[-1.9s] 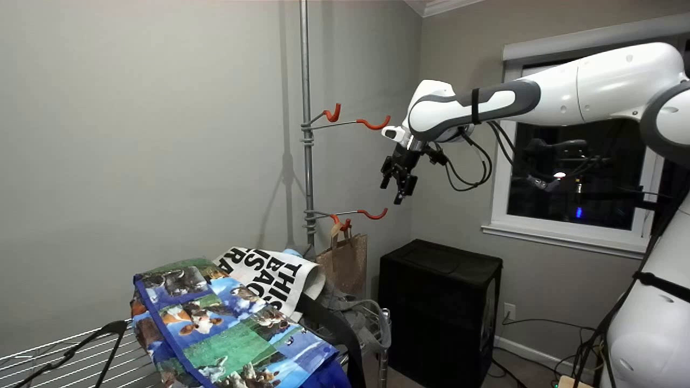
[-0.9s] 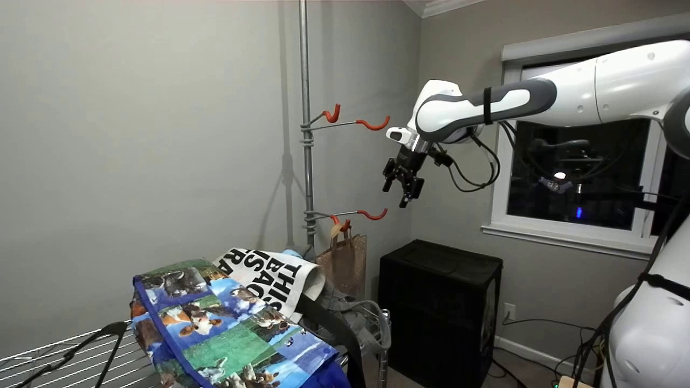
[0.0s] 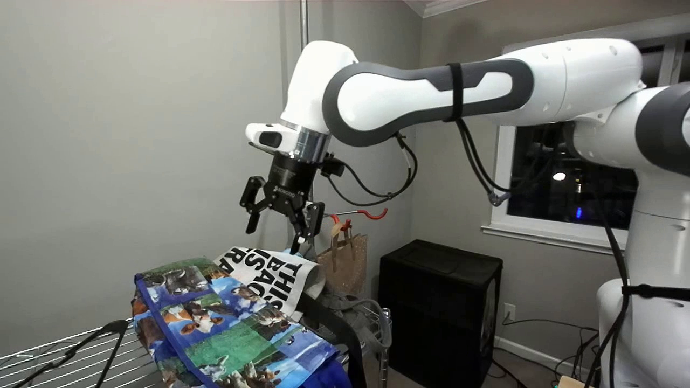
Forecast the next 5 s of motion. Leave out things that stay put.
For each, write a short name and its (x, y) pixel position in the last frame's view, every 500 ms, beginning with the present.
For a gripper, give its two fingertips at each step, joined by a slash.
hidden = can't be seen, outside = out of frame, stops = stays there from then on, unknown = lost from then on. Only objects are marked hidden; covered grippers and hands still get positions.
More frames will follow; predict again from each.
gripper: (254, 232)/(293, 251) (242, 273)/(288, 280) (240, 262)/(286, 268) (224, 258)/(272, 268) (236, 261)/(290, 278) (290, 315)/(343, 327) (324, 378)/(374, 383) outside outside outside outside

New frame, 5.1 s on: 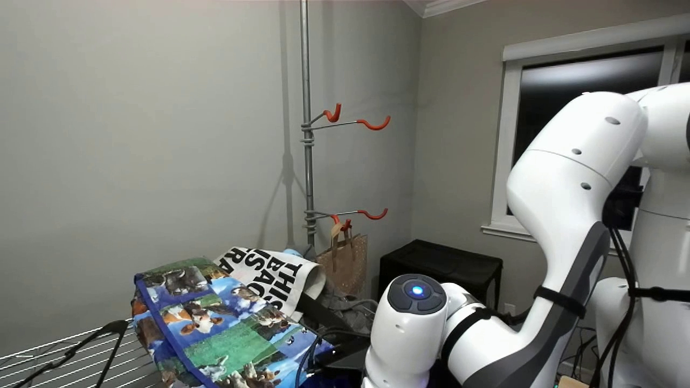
blue cow-print tote bag: (229, 335) (229, 335) (229, 335) (229, 335) (229, 335) (222, 335) (213, 334) (219, 332) (224, 326) (229, 322) (235, 327)
gripper: outside outside outside outside outside outside outside (300, 321)/(301, 321) (292, 255)/(293, 255) (297, 230)/(297, 231) (295, 267)/(306, 275)

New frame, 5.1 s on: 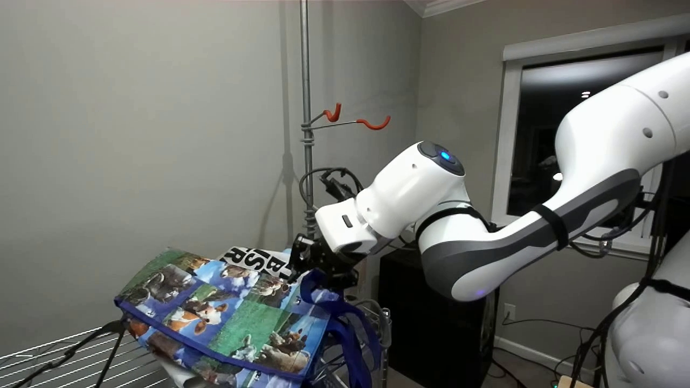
blue cow-print tote bag: (236, 328) (234, 329) (234, 329) (233, 329) (231, 329) (227, 327) (217, 322) (242, 298) (306, 275) (425, 255) (402, 217)
gripper: (292, 278)/(307, 287) (290, 329)/(331, 346) (292, 322)/(339, 338) (299, 329)/(327, 337) (316, 305)/(320, 306) (316, 261)/(317, 261) (300, 188)/(301, 188) (294, 81)/(295, 83) (323, 3)/(324, 5) outside (393, 32)/(393, 33)

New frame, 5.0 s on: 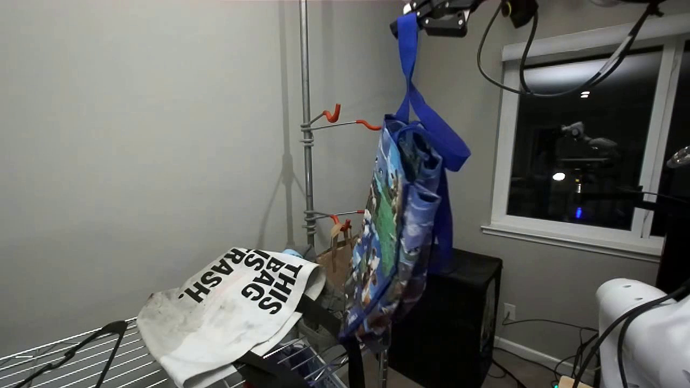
blue cow-print tote bag: (402, 217) (427, 217) (439, 235) (444, 261) (450, 284) (456, 303) (457, 300) (454, 287) (445, 274) (414, 263) (423, 259)
gripper: (393, 32)/(393, 33) (434, 68)/(434, 68) (457, 87)/(457, 87) (454, 144)/(455, 144) (451, 188)/(451, 189) (448, 204)/(448, 205) (448, 204)/(448, 204) (443, 189)/(443, 189) (423, 186)/(423, 186) (421, 183)/(421, 183) (424, 179)/(424, 179)

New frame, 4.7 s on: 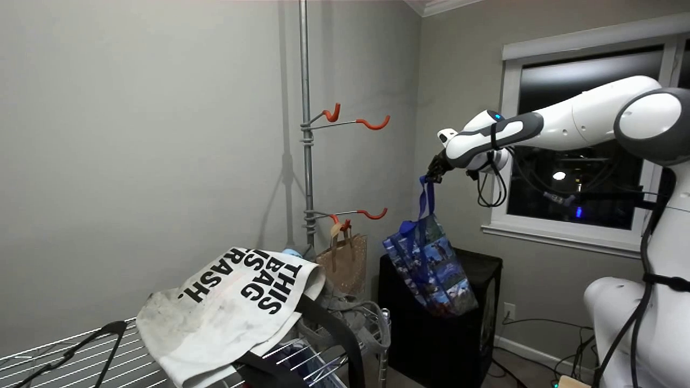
blue cow-print tote bag: (428, 263) (418, 256) (413, 258) (415, 264) (411, 260) (412, 259) (398, 260) (396, 261) (394, 259) (382, 257) (395, 253)
gripper: (424, 181)/(424, 181) (424, 176)/(424, 176) (417, 180)/(417, 180) (410, 190)/(410, 190) (412, 187)/(412, 188) (407, 186)/(407, 187) (393, 186)/(393, 186) (390, 190)/(390, 190) (382, 189)/(382, 189) (378, 186)/(378, 186) (382, 183)/(382, 183)

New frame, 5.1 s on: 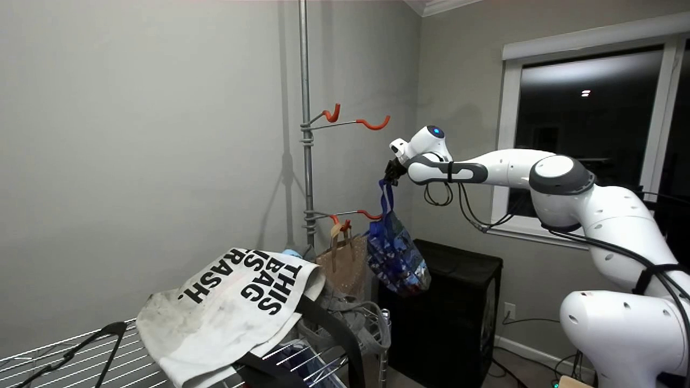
blue cow-print tote bag: (397, 252) (380, 249) (378, 241) (369, 258) (360, 275) (354, 287) stops
gripper: (383, 182)/(383, 183) (378, 182)/(378, 182) (369, 175)/(369, 175) (370, 160)/(370, 166) (380, 154)/(381, 169) (386, 150)/(388, 169) (394, 144)/(396, 163) (398, 142)/(401, 163) (401, 141)/(405, 164) (400, 144)/(405, 169) (393, 162)/(403, 189)

